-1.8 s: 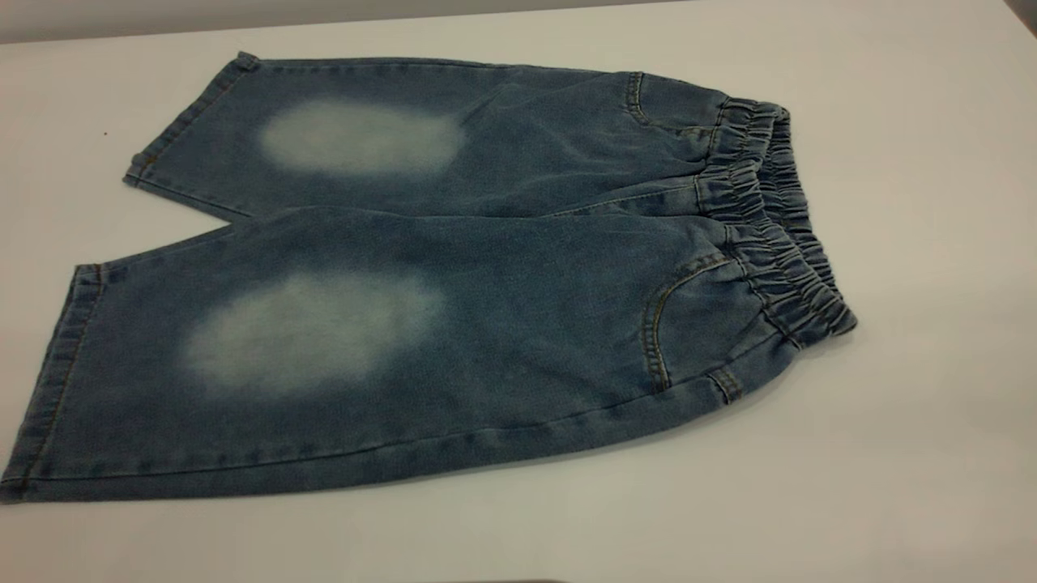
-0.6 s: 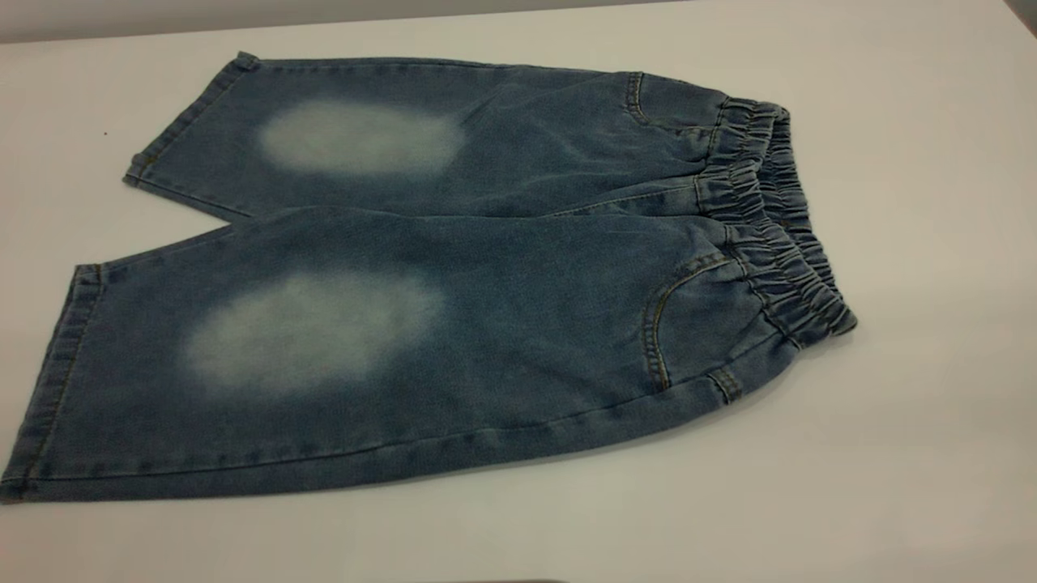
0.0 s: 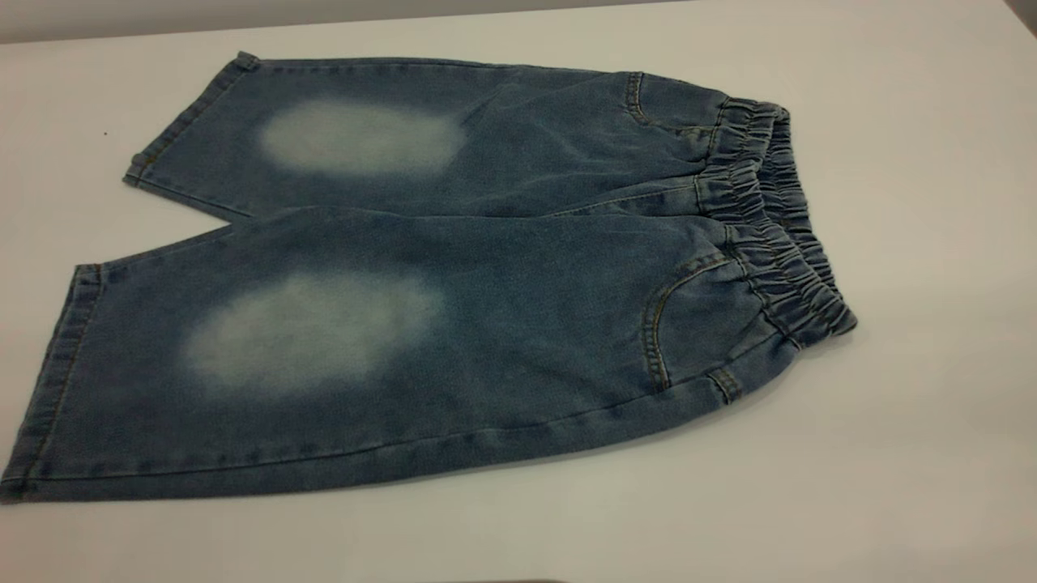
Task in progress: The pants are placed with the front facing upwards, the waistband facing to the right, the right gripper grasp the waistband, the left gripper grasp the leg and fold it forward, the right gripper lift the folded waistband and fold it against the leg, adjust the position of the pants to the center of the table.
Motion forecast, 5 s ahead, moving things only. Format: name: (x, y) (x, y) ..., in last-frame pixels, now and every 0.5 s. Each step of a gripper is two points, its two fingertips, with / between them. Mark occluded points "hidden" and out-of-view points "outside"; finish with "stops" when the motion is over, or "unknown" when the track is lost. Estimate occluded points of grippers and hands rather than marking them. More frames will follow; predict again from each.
left gripper: outside outside outside (62, 196)/(0, 201) (126, 246)/(56, 238) (208, 309)/(127, 285) (201, 313)/(122, 288) (162, 338)/(87, 315) (73, 408)/(13, 395) (55, 447)/(13, 464) (57, 461)/(25, 488)
right gripper: outside outside outside (864, 191)/(966, 246) (821, 241)/(916, 293) (762, 301)/(845, 349) (751, 297)/(813, 340) (767, 313)/(800, 334) stops

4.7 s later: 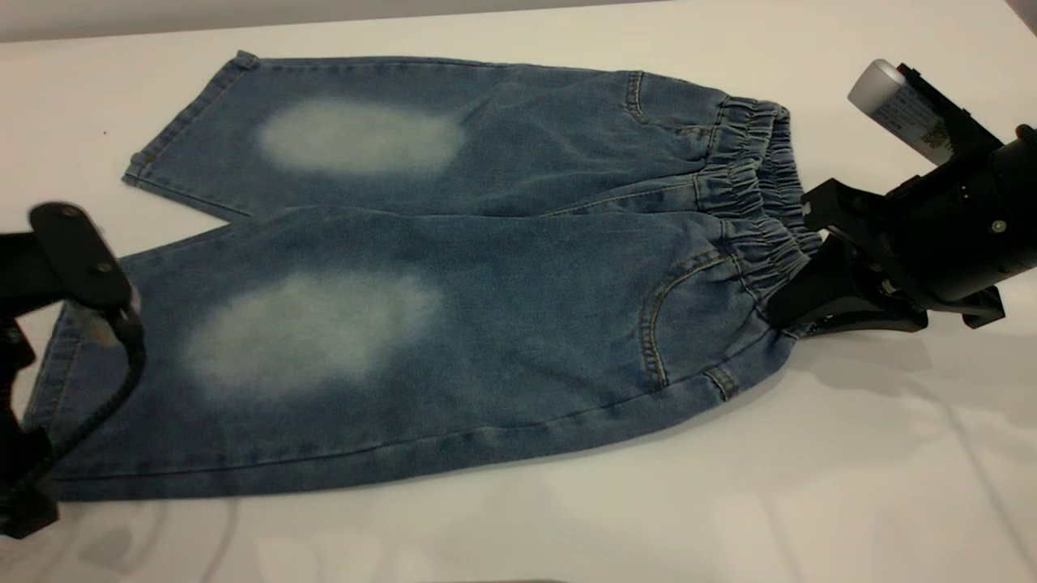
blue denim pants: (428, 283) (428, 283) (428, 283) (428, 283) (428, 280) (428, 277) (440, 247) (451, 217) (467, 196) (484, 180) (508, 185)
left gripper: (49, 462)/(13, 489) (61, 460)/(32, 488) (74, 459)/(51, 487) (82, 456)/(64, 480) (83, 450)/(70, 468) (83, 440)/(75, 453) (50, 347)/(42, 360) (16, 253)/(10, 268) (113, 138)/(104, 150) (240, 36)/(228, 44) (296, 74)/(284, 82)
right gripper: (766, 313)/(799, 330) (766, 313)/(799, 330) (766, 313)/(799, 330) (766, 314)/(798, 332) (765, 316)/(797, 334) (766, 318)/(797, 335) (790, 281)/(822, 302) (814, 244)/(847, 268) (782, 181)/(810, 202) (741, 121)/(764, 141) (776, 116)/(807, 144)

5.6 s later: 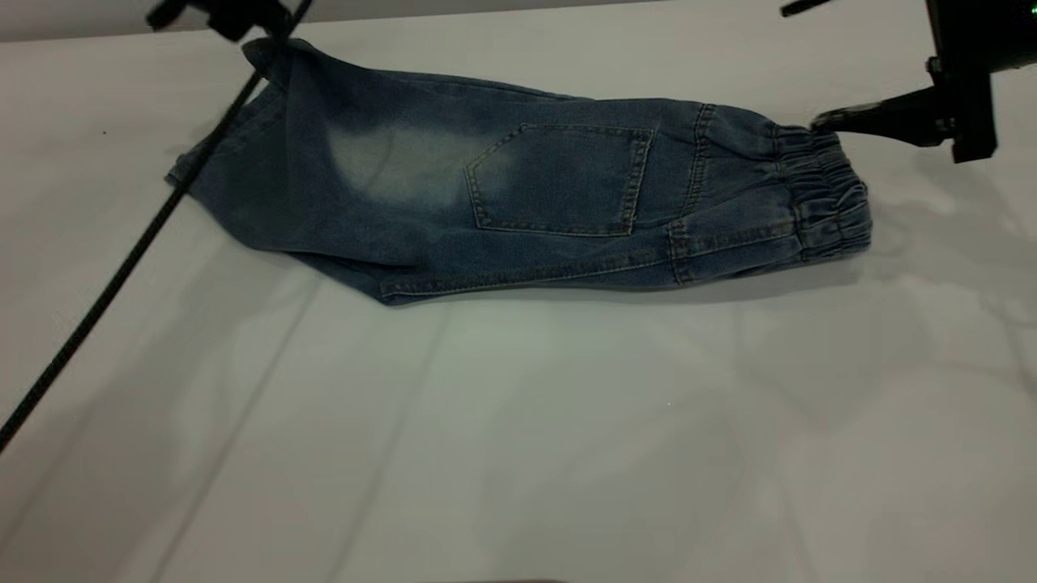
blue denim pants: (506, 183) (504, 183) (503, 183) (503, 180) (504, 163) (505, 146) (492, 146) (474, 151) (465, 157) (456, 165) (446, 170)
left gripper: (292, 39)/(272, 44) (341, 33)/(323, 39) (391, 27)/(374, 33) (449, 35)/(433, 42) (540, 96)/(526, 106) (632, 156)/(618, 170) (530, 138)/(516, 154) (465, 126)/(449, 144) outside outside outside
right gripper: (783, 11)/(813, 123) (794, 74)/(822, 158) (806, 137)/(831, 194) (815, 188)/(838, 222) outside outside outside outside outside outside (366, 39)/(384, 58)

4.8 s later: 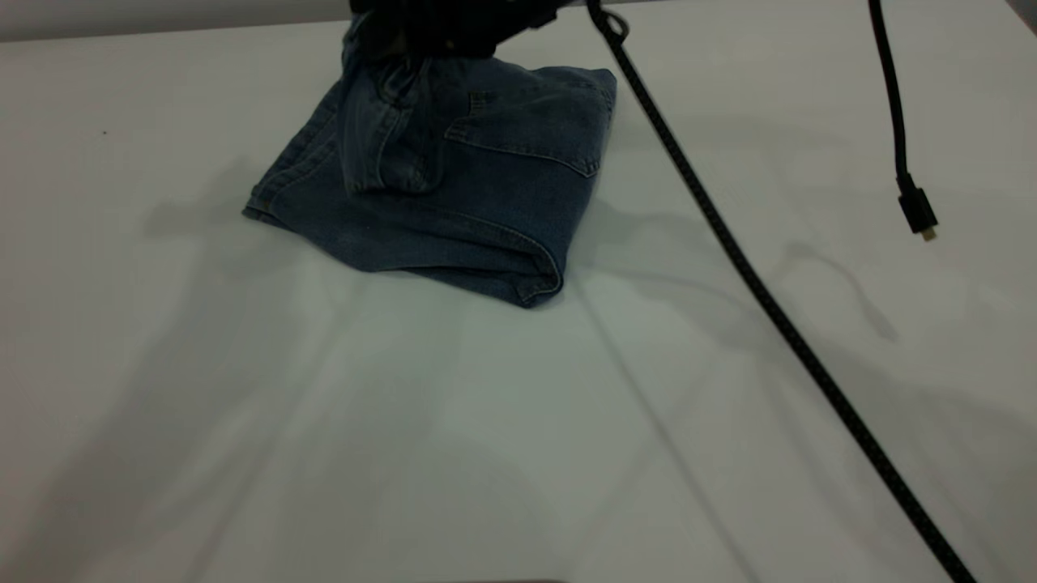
blue denim pants: (450, 170) (436, 171) (428, 172) (428, 172) (428, 172) (428, 172) (435, 173) (453, 175) (469, 174) stops
left gripper: outside outside outside (347, 51)/(324, 68) (390, 85)/(369, 114) (434, 119)/(414, 159) (475, 133)/(451, 184) (511, 117)/(477, 180) (497, 108)/(435, 133) outside outside

